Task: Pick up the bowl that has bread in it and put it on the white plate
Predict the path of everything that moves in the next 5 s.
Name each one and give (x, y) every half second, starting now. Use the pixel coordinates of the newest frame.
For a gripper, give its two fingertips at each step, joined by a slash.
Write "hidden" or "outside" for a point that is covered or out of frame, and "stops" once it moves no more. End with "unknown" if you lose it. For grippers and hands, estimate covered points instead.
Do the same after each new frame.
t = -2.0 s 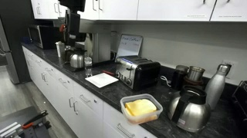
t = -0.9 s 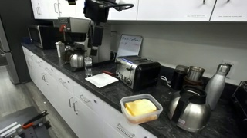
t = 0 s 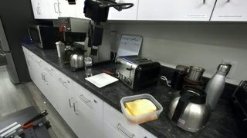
gripper: (94, 55)/(91, 48) (113, 67)/(110, 59) (120, 77)/(118, 69) (120, 82)/(118, 74) (125, 94)/(124, 83) (129, 103)/(127, 92) (135, 105)/(131, 95) (135, 95)/(132, 89) (130, 95)/(128, 89) (129, 97)/(126, 91) (127, 100)/(125, 94)

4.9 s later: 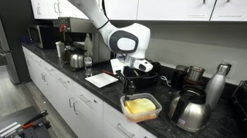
clear plastic container with bread: (141, 107) (140, 108) (140, 106) (130, 92) (121, 78) (116, 71) (114, 71) (107, 70) (101, 68) (99, 69) (103, 69)
gripper: (127, 100)/(125, 94) (126, 98)/(126, 97) (127, 98)/(127, 97) (116, 84)/(115, 84) (106, 72)/(105, 72) (102, 67)/(101, 66) (100, 66)/(99, 65) (89, 64)/(88, 63) (90, 65)/(89, 65) (88, 67)/(87, 66) (94, 67)/(93, 67)

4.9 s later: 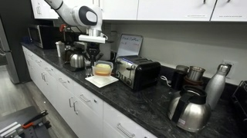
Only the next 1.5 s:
clear plastic container with bread: (103, 69) (102, 73) (102, 74) (102, 76)
gripper: (94, 67)/(92, 67) (93, 71)/(92, 71) (94, 74)/(93, 74) (99, 71)/(91, 70)

